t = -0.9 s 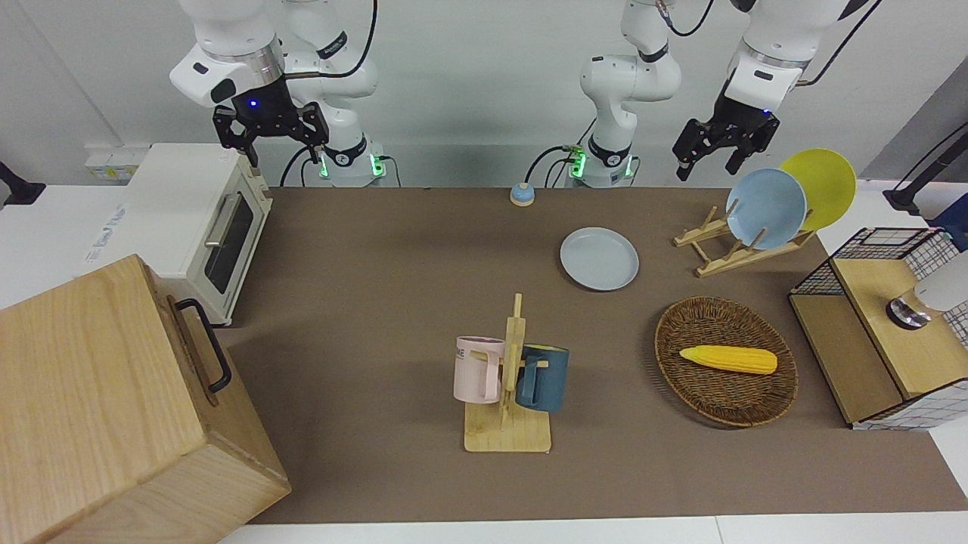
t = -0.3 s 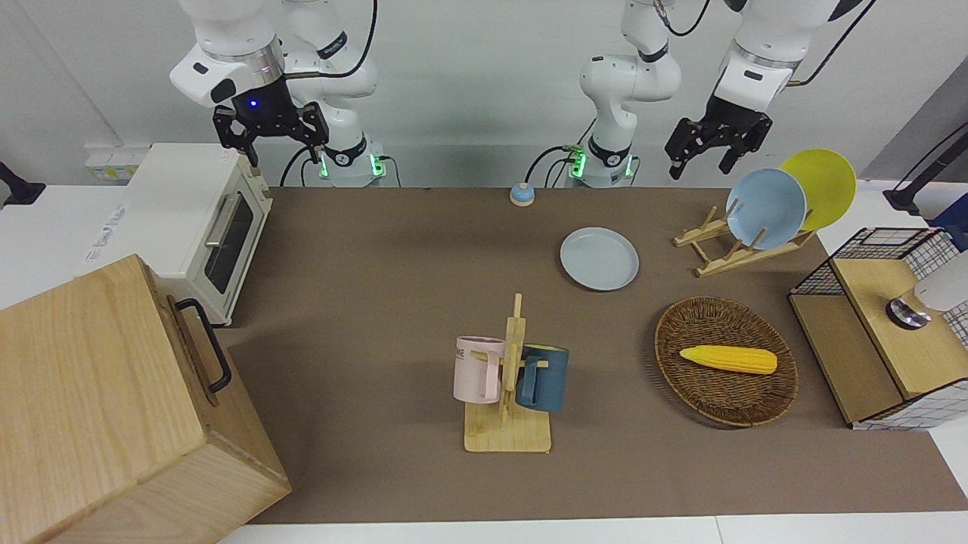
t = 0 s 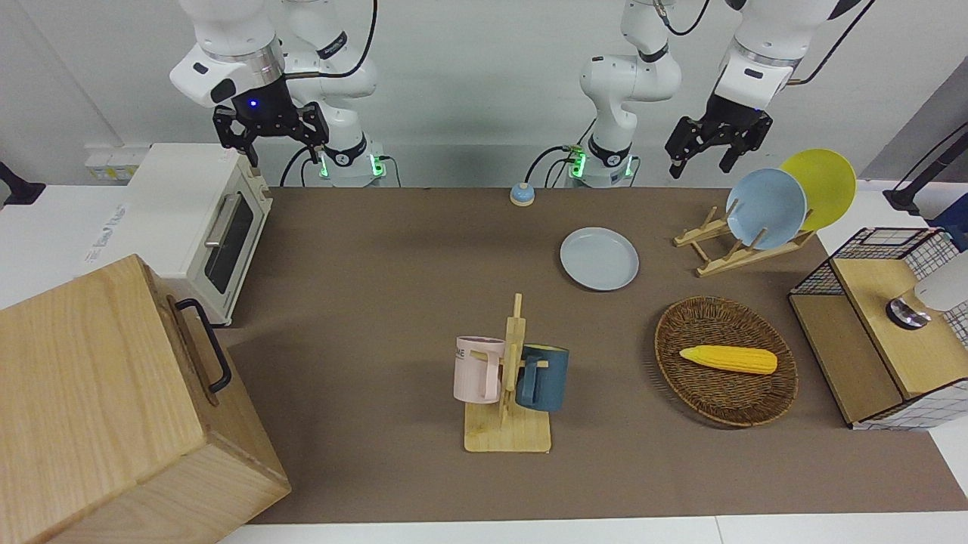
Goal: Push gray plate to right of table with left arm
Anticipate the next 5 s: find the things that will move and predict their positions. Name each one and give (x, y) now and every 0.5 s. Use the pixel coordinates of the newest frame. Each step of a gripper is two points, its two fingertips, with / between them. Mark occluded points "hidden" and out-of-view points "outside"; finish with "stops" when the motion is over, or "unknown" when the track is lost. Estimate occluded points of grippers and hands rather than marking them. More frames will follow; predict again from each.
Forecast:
gray plate: (599, 258) (599, 258) (599, 258) (599, 258) (599, 258) (599, 258) (599, 258) (599, 258) (601, 264) (591, 268) (567, 266)
robot's left gripper: (676, 175)/(722, 169) (678, 174)/(723, 168) (672, 172)/(715, 166) (667, 172)/(711, 167) (661, 211)/(702, 207) (652, 241)/(691, 238) (637, 267)/(673, 266) (629, 267)/(661, 267) (634, 268)/(643, 268) (637, 268)/(638, 268) (607, 265)/(609, 265)

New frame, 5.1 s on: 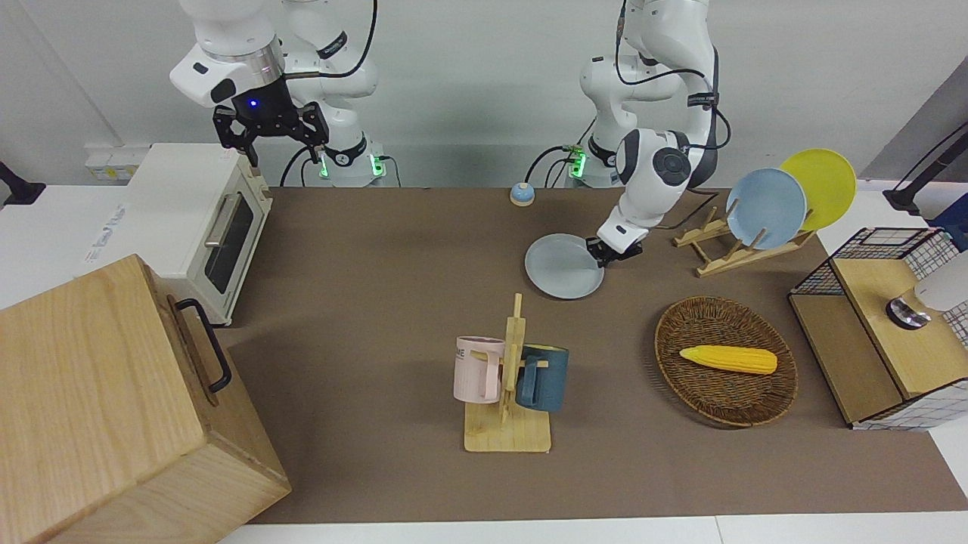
gray plate: (564, 266) (527, 263) (495, 258) (461, 259) (437, 260) stops
robot's left gripper: (602, 265)/(603, 265) (561, 260)/(562, 260) (531, 256)/(532, 256) (492, 255)/(493, 255) (471, 254)/(475, 254) (459, 251)/(490, 254) (478, 258)/(515, 262) (545, 255)/(584, 260) (590, 241)/(631, 245) (629, 193)/(676, 196) (658, 167)/(708, 167)

